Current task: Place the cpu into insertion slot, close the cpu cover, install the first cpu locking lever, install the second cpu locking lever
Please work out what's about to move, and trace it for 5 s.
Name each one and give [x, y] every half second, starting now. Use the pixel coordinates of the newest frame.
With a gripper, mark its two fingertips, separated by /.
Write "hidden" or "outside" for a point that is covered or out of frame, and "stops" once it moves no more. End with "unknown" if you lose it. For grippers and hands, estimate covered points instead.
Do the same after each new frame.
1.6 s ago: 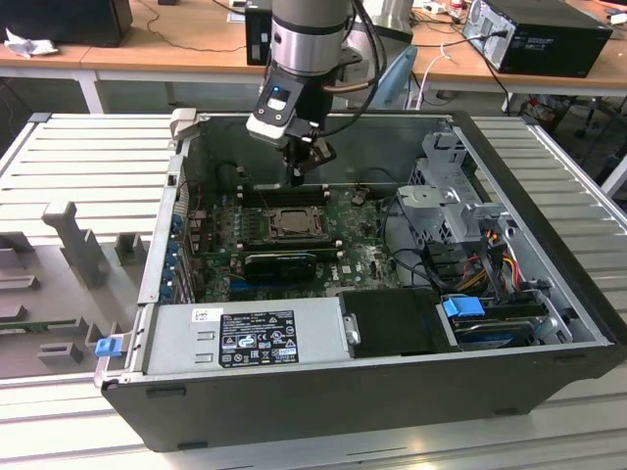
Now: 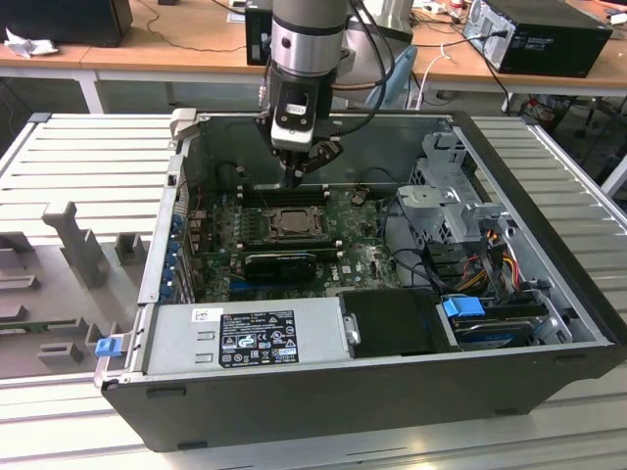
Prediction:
gripper: [293, 188]/[292, 188] [292, 188]/[292, 188] [292, 189]/[291, 189] [294, 190]/[294, 190] [297, 191]/[296, 191] [297, 193]/[296, 193] [296, 193]/[296, 193] [296, 194]/[296, 194] [285, 196]/[285, 196] [266, 197]/[266, 197] [250, 199]/[249, 199]

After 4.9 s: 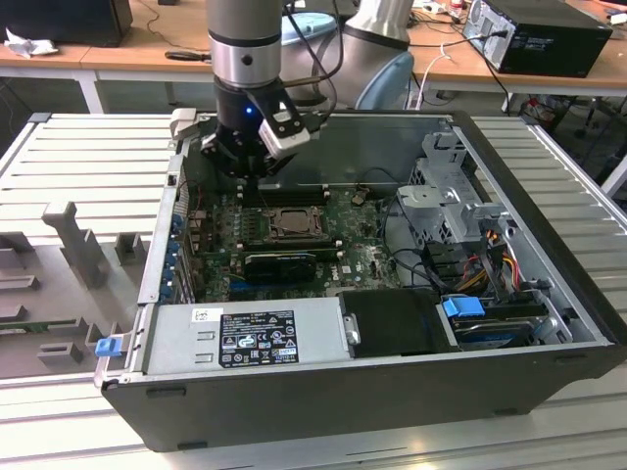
first metal cpu locking lever: [264, 199] [264, 199] [265, 199] [266, 199] [270, 199] [286, 200] [289, 200] stops
gripper: [252, 199]/[252, 199] [243, 198]/[243, 198] [243, 192]/[242, 192] [244, 187]/[244, 187] [257, 186]/[257, 186] [273, 188]/[272, 188] [284, 185]/[284, 185] [285, 186]/[285, 186] [292, 192]/[292, 192] [296, 195]/[296, 195] [299, 198]/[299, 198]

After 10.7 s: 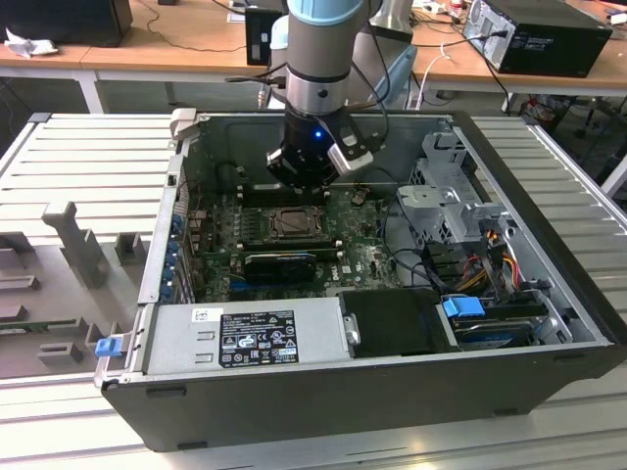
gripper: [305, 205]/[305, 205] [306, 206]/[305, 206] [306, 203]/[306, 203] [308, 212]/[307, 212] [308, 220]/[308, 220] [306, 217]/[306, 217] [307, 227]/[307, 227] [299, 228]/[298, 228] [288, 231]/[288, 231] [284, 234]/[283, 235] [277, 234]/[277, 234]

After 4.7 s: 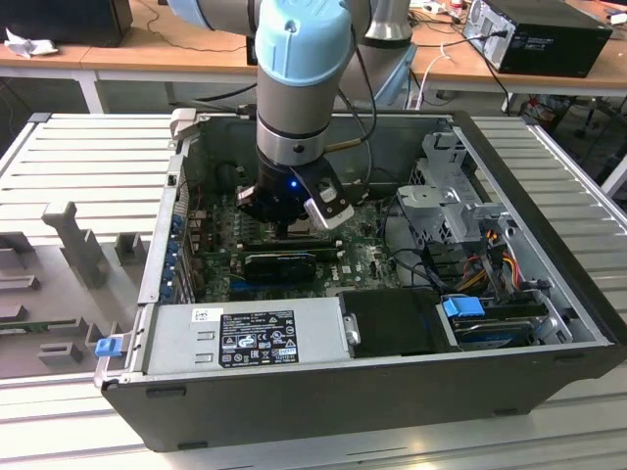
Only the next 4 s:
gripper: [281, 234]/[280, 234] [276, 235]/[275, 235] [274, 236]/[273, 236] [270, 238]/[270, 238] [270, 241]/[270, 241] [270, 241]/[270, 241] [269, 241]/[269, 241] [267, 240]/[266, 240] [266, 231]/[266, 231]

